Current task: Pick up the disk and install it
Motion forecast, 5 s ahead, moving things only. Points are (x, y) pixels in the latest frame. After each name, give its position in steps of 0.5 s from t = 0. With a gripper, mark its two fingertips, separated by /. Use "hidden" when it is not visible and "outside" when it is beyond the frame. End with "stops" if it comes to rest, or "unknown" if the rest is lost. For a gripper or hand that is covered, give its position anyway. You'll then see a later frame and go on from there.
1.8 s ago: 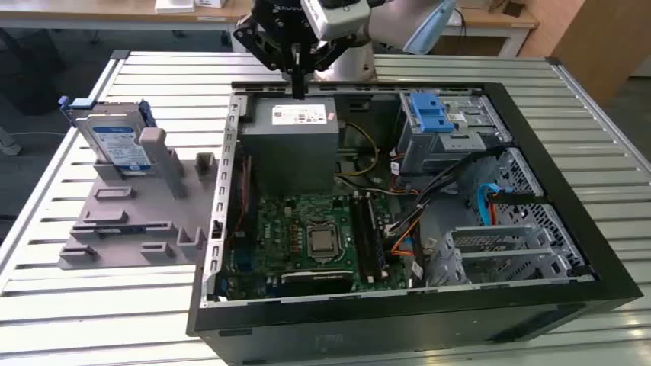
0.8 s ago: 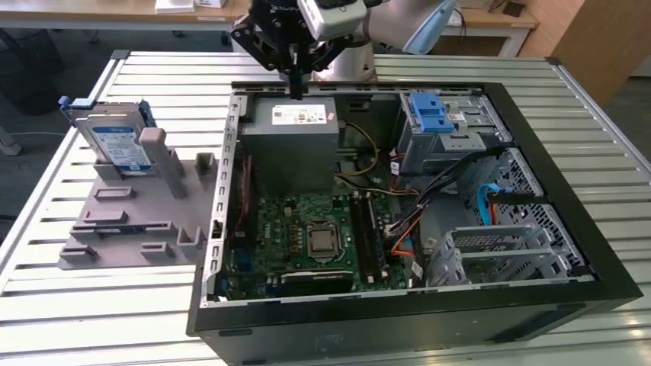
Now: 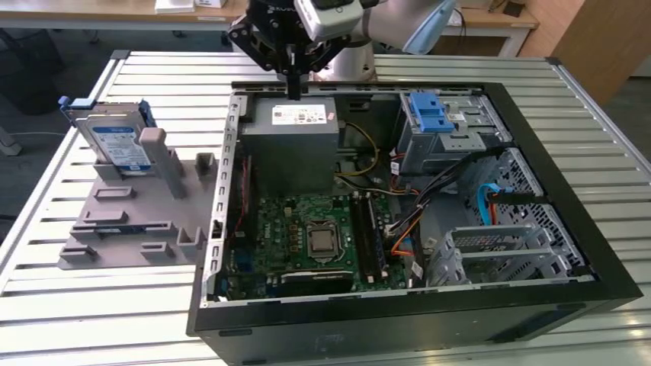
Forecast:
gripper: (297, 97)/(297, 97) (295, 97)/(295, 97) (294, 97)/(293, 97) (292, 98)/(291, 98) (288, 98)/(288, 97) (286, 98)/(286, 98) (285, 98)/(284, 98) (284, 98)/(283, 98) (281, 98)/(281, 98) (276, 97)/(276, 97) (272, 96)/(271, 96)

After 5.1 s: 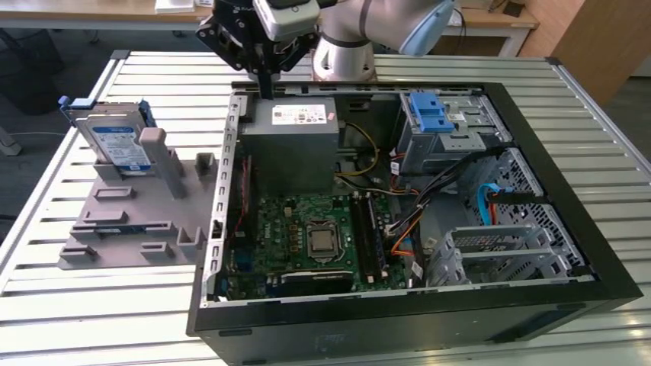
gripper: (271, 96)/(270, 96) (267, 96)/(266, 96) (264, 95)/(263, 95) (263, 95)/(263, 95) (263, 95)/(263, 95) (261, 95)/(260, 95) (257, 94)/(257, 94) (251, 94)/(250, 94) (241, 93)/(241, 93) stops

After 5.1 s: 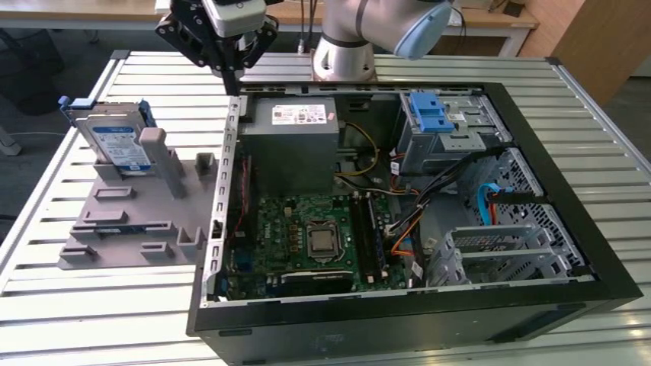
gripper: (237, 93)/(236, 93) (235, 93)/(234, 93) (232, 94)/(232, 93) (230, 94)/(229, 94) (228, 94)/(227, 94) (226, 94)/(226, 94) (225, 94)/(224, 94) (223, 94)/(222, 94) (220, 95)/(220, 95) (216, 95)/(215, 94) (209, 93)/(208, 93)

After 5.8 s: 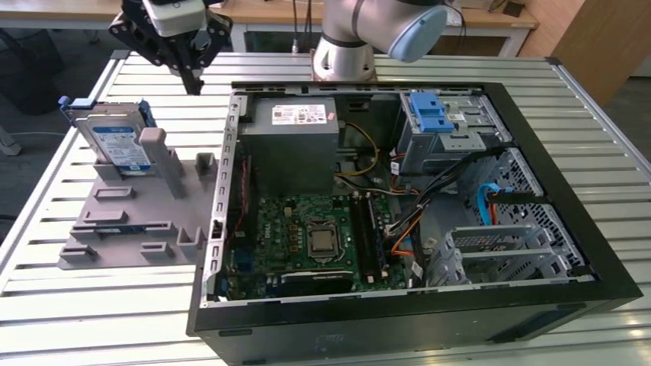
gripper: (198, 92)/(197, 92) (192, 92)/(191, 92) (185, 91)/(185, 91) (177, 90)/(177, 90) (169, 89)/(169, 89) (165, 89)/(165, 89) (165, 89)/(164, 89) (163, 89)/(163, 89) (160, 90)/(160, 90) stops

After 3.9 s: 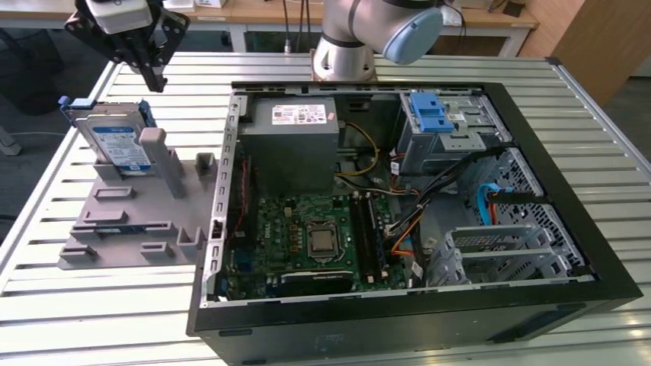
gripper: (161, 90)/(160, 90) (159, 90)/(158, 90) (157, 90)/(156, 90) (155, 90)/(154, 90) (152, 90)/(151, 90) (148, 90)/(148, 90) (145, 90)/(145, 90) (143, 90)/(142, 90) (138, 90)/(138, 90) (129, 89)/(128, 89) (113, 91)/(112, 91)

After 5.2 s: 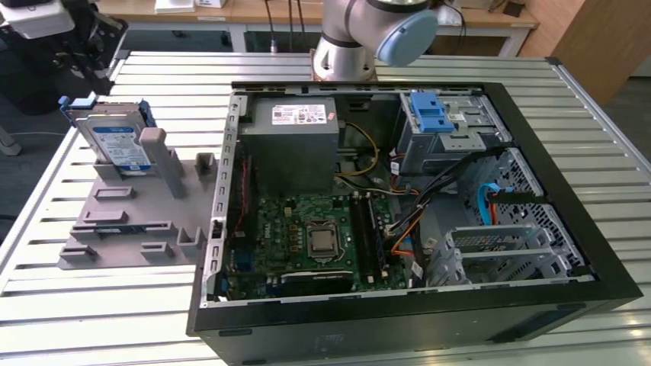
gripper: (106, 93)/(106, 93) (93, 94)/(93, 94) (81, 93)/(80, 93) (74, 92)/(74, 92) stops

